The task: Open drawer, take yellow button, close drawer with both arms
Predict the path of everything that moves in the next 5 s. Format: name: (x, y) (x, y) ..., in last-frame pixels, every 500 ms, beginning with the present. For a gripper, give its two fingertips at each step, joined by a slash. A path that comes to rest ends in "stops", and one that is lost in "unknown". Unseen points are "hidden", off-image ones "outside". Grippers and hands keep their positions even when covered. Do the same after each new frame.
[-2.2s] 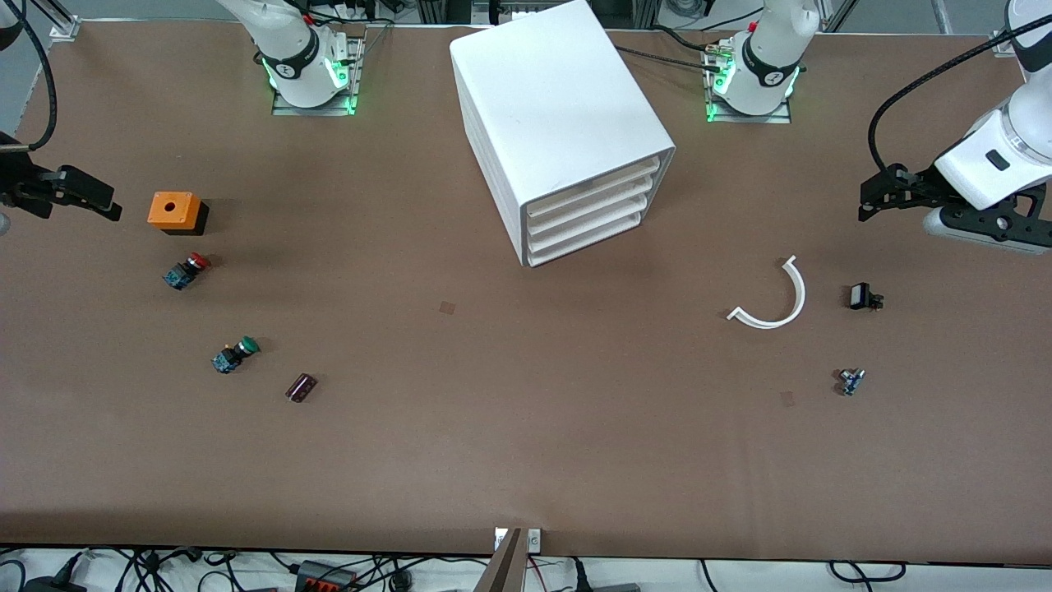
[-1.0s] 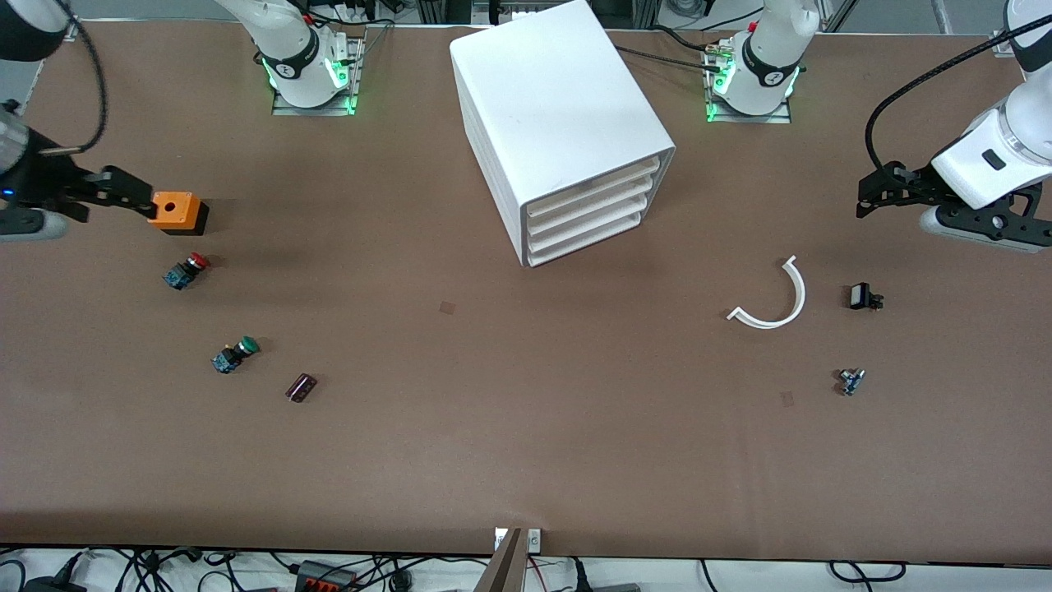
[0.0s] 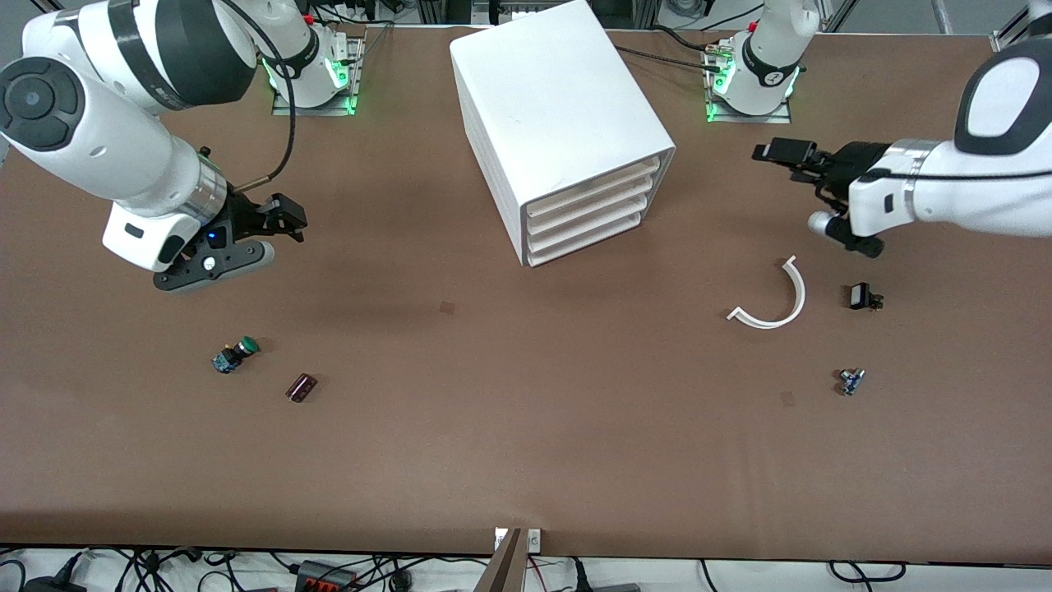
white drawer: (580, 145) (580, 145) (580, 145) (580, 145) (580, 145) (582, 149) (587, 164) (601, 198) (605, 207) stops
yellow push button: hidden hidden hidden hidden hidden hidden (586, 185) (600, 213) stops
robot's left gripper: (756, 152)/(792, 173) (703, 186)/(709, 214) (662, 195)/(655, 222) (627, 183)/(622, 203) (615, 177)/(612, 190) (613, 179)/(612, 184) (621, 199)/(620, 203) (638, 241)/(637, 246) (665, 236)/(673, 252) (713, 234)/(750, 242) (756, 251)/(806, 259)
robot's right gripper: (234, 254)/(293, 236) (234, 262)/(293, 244) (230, 263)/(289, 245) (228, 263)/(288, 246) (225, 264)/(286, 246) (222, 265)/(282, 248) (220, 265)/(281, 248) (220, 268)/(281, 251) (250, 280)/(311, 262) (359, 279)/(419, 253) (492, 267)/(547, 241)

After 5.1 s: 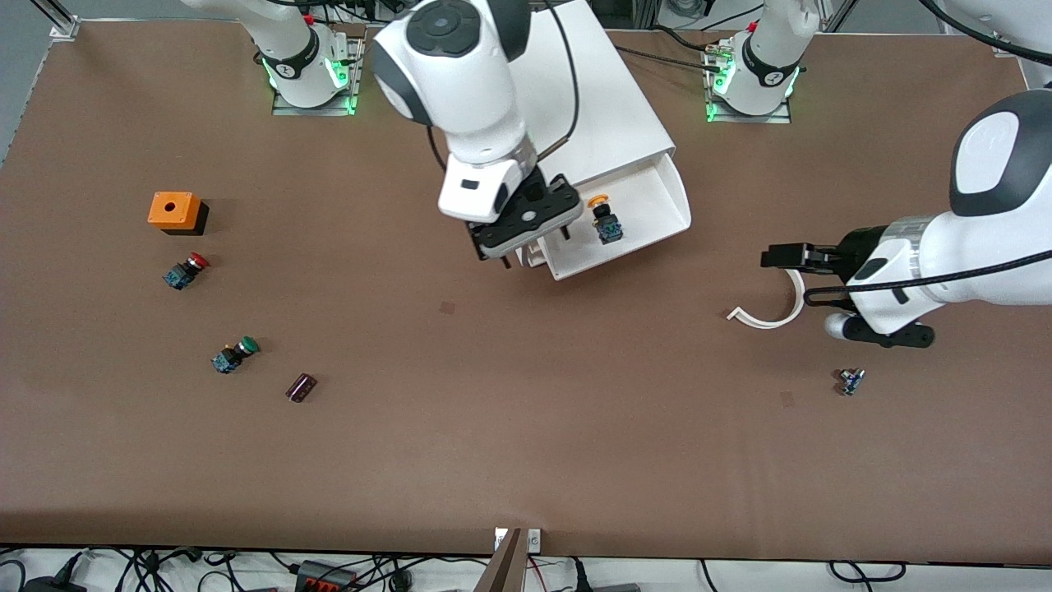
yellow push button: (603, 220) (603, 220) (603, 220) (603, 220) (603, 220) (602, 221) (590, 229) (578, 236) (495, 267) (385, 305) (333, 324)
robot's left gripper: (765, 260)/(817, 267) (802, 275)/(864, 277) (798, 274)/(861, 277) (798, 271)/(861, 273) (798, 271)/(861, 273) (798, 269)/(861, 271) (798, 269)/(861, 271) (797, 269)/(860, 270) (743, 286)/(802, 282) (681, 291)/(732, 281) (629, 280)/(673, 264)
robot's right gripper: (508, 264)/(562, 238) (562, 247)/(613, 222) (580, 239)/(629, 218) (583, 237)/(631, 217) (586, 238)/(627, 221) (590, 237)/(626, 223) (602, 235)/(623, 227) (587, 244)/(610, 236) (445, 304)/(469, 301) (339, 330)/(360, 325) (328, 333)/(347, 328)

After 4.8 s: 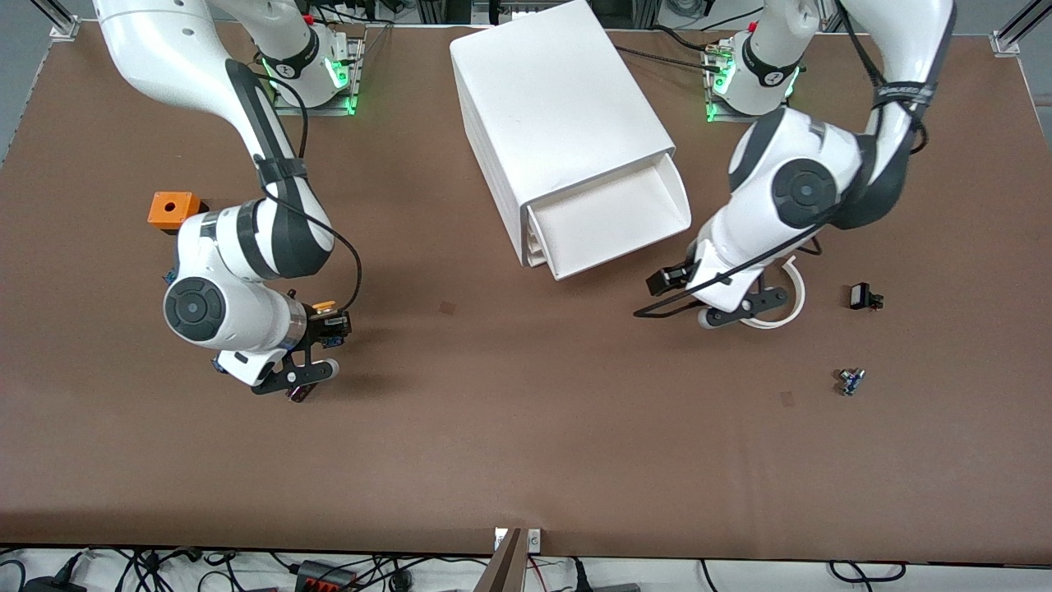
white drawer: (605, 207) (595, 182) (585, 157) (580, 145) stops
robot's left gripper: (656, 289)/(703, 275) (618, 274)/(662, 257) (599, 235)/(644, 222) (584, 212)/(630, 201) (579, 206)/(625, 195) (626, 229)/(676, 220) (750, 246)/(811, 247) (840, 239)/(906, 250) (867, 229)/(933, 236) (846, 229)/(912, 239) (848, 227)/(914, 236)
robot's right gripper: (319, 336)/(339, 331) (332, 333)/(351, 328) (328, 331)/(347, 326) (326, 332)/(347, 328) (297, 345)/(343, 336) (241, 334)/(296, 327) (168, 311)/(229, 308) (92, 295)/(159, 297) (6, 258)/(74, 266) (15, 242)/(83, 250) (39, 216)/(104, 223)

